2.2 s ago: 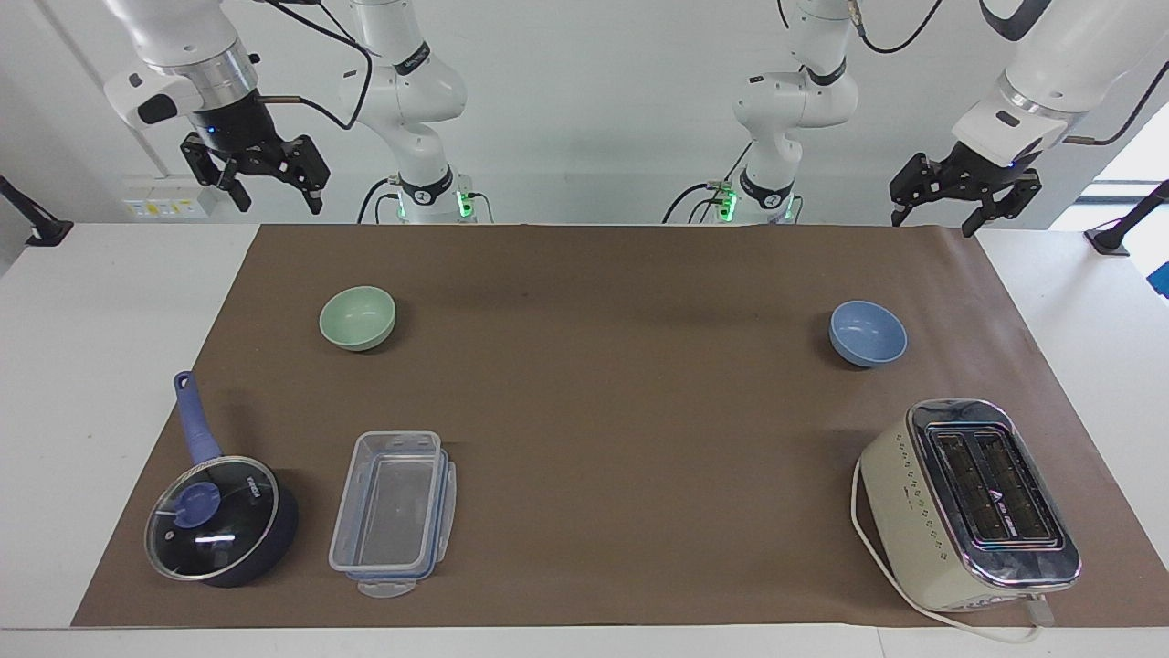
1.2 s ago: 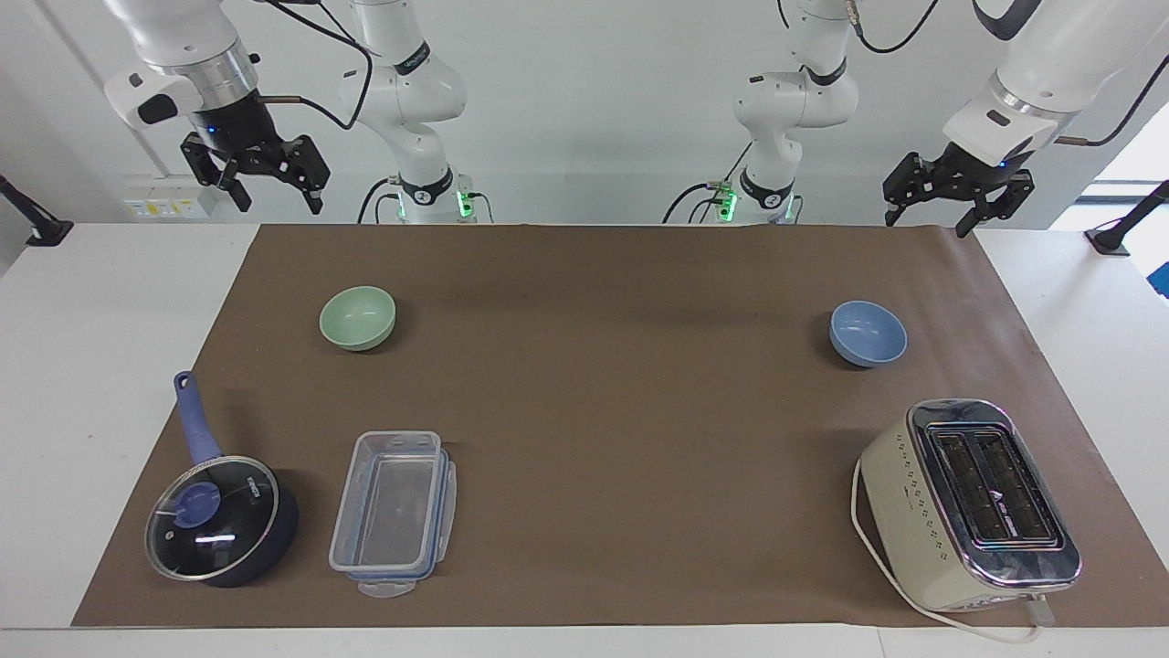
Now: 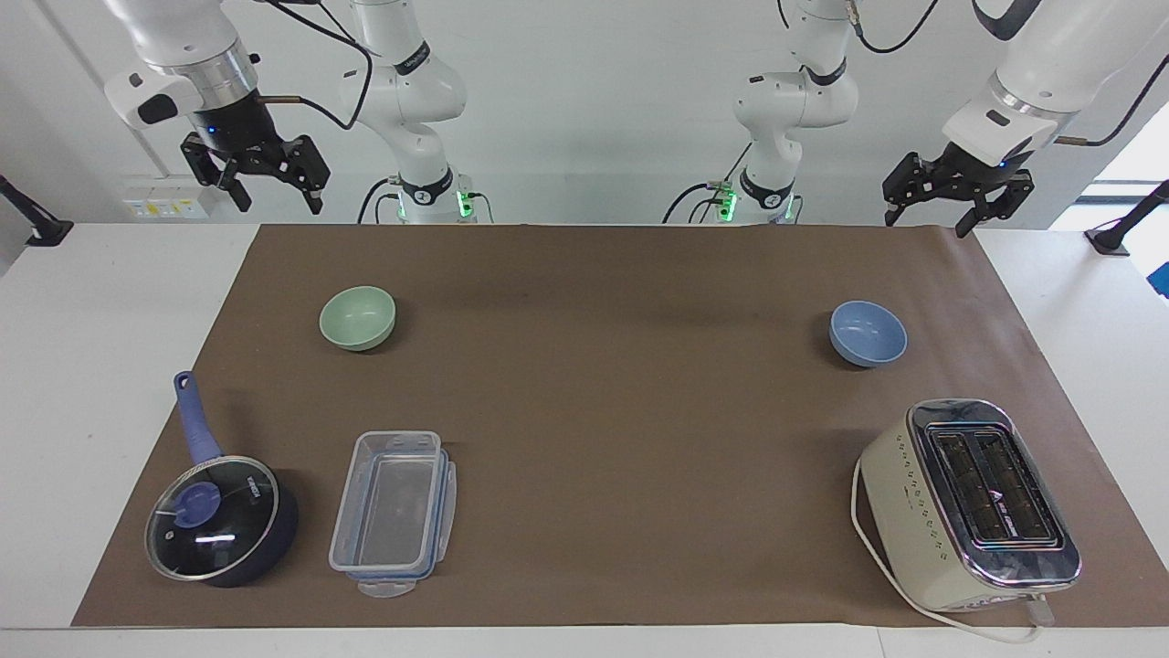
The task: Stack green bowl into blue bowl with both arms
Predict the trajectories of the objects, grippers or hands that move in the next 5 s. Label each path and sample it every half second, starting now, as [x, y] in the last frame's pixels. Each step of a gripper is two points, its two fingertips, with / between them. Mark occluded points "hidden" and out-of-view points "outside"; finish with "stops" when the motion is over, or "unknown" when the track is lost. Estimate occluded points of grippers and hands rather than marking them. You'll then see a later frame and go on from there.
blue bowl: [868, 334] [868, 334] [868, 334] [868, 334] [868, 334] [868, 334] [868, 334] [868, 334] [867, 333] [863, 330] [808, 320]
robot's left gripper: [894, 221]/[960, 231] [894, 221]/[960, 231] [893, 222]/[959, 232] [878, 243]/[939, 254] [909, 268]/[963, 279] [917, 284]/[968, 297] [901, 326]/[946, 337] [886, 334]/[930, 344] [888, 340]/[903, 343] [897, 340]/[899, 340] [845, 331]/[847, 332]

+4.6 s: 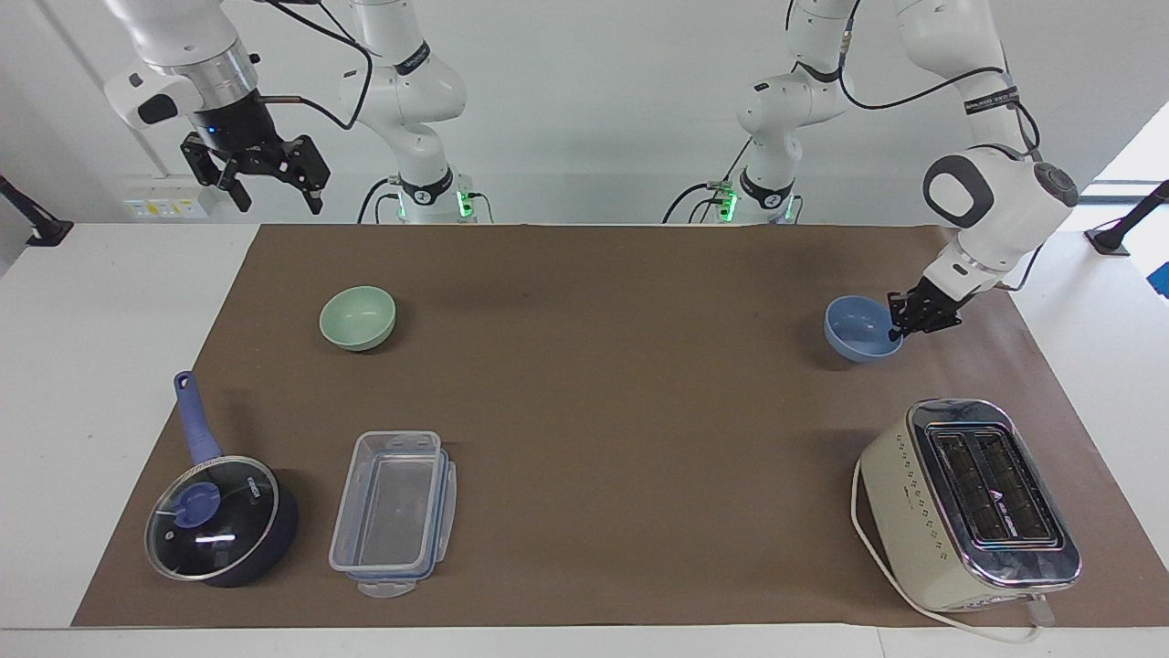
blue bowl: [862, 329] [799, 318] [688, 329] [617, 327] stops
green bowl: [358, 318] [358, 318] [358, 318] [358, 318] [358, 318] [358, 318] [358, 318] [358, 318] [358, 318] [355, 315] [349, 293]
robot's left gripper: [894, 339]/[896, 339] [830, 331]/[832, 332] [717, 337]/[719, 338] [644, 334]/[646, 334] [640, 336]/[642, 336] [634, 337]/[662, 341] [678, 332]/[727, 340] [783, 277]/[841, 286] [873, 252]/[937, 264] [878, 247]/[942, 259] [882, 241]/[945, 252]
robot's right gripper: [249, 207]/[315, 209] [249, 207]/[315, 209] [248, 207]/[315, 209] [243, 202]/[310, 205] [259, 250]/[323, 250] [268, 296]/[327, 289] [268, 315]/[321, 305] [284, 322]/[333, 313] [297, 322]/[338, 314] [320, 321]/[323, 320] [306, 303]/[309, 303]

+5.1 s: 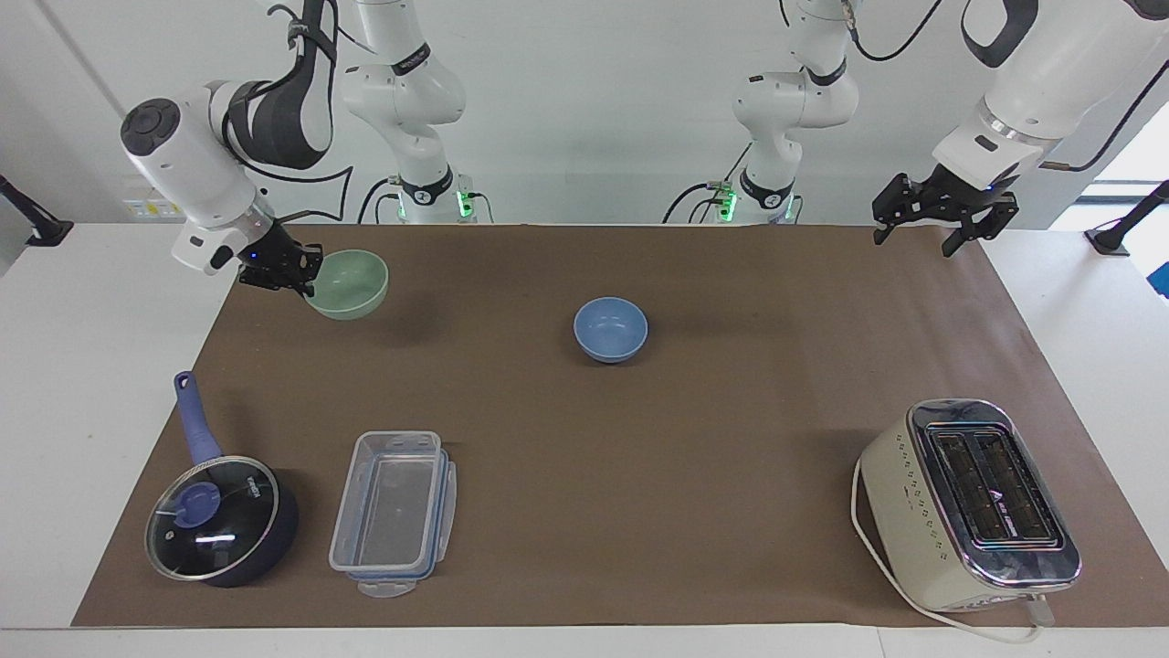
green bowl: [347, 285] [423, 280] [528, 267] [586, 279] [602, 295] [608, 304] [610, 311] [616, 314] stops
robot's right gripper: [308, 294]/[310, 293] [378, 287]/[381, 287] [485, 271]/[487, 271] [547, 283]/[550, 282] [564, 298]/[566, 298] [570, 308]/[573, 307] [573, 315]/[576, 315] [580, 318]/[582, 318] [576, 323]/[579, 322] [577, 325]/[579, 325] [564, 329]/[591, 323]

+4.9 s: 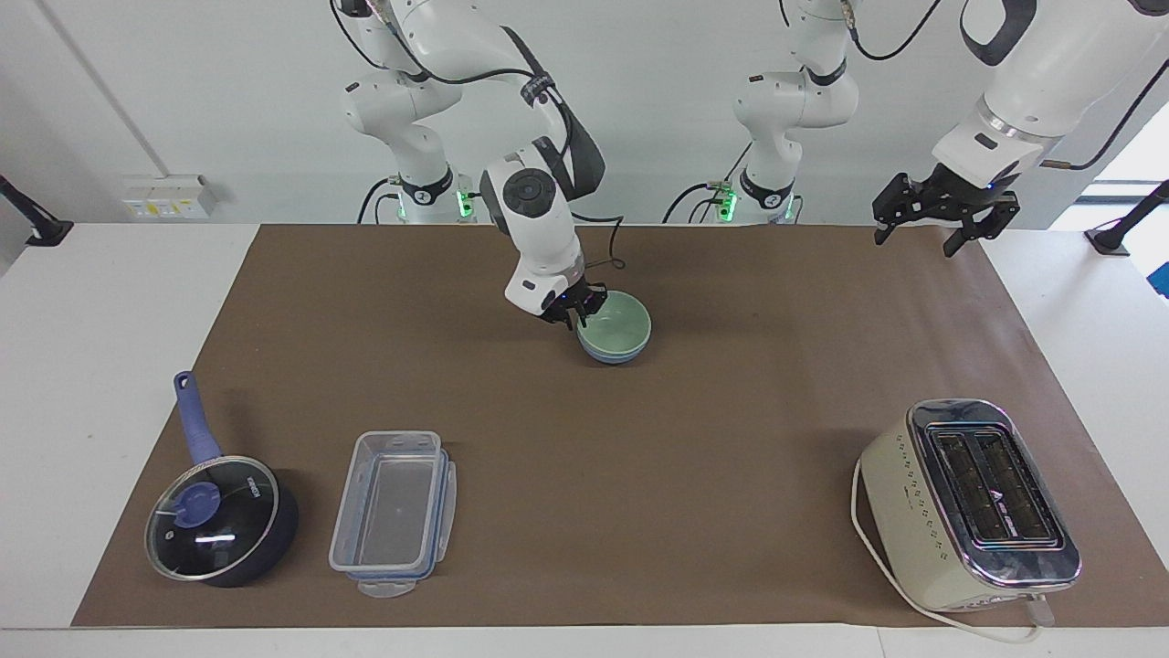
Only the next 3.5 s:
robot's right gripper: [570, 327]/[586, 324] [517, 332]/[568, 323] [420, 300]/[477, 297] [345, 249]/[406, 252] [259, 224]/[321, 230] [248, 204]/[314, 210] stops

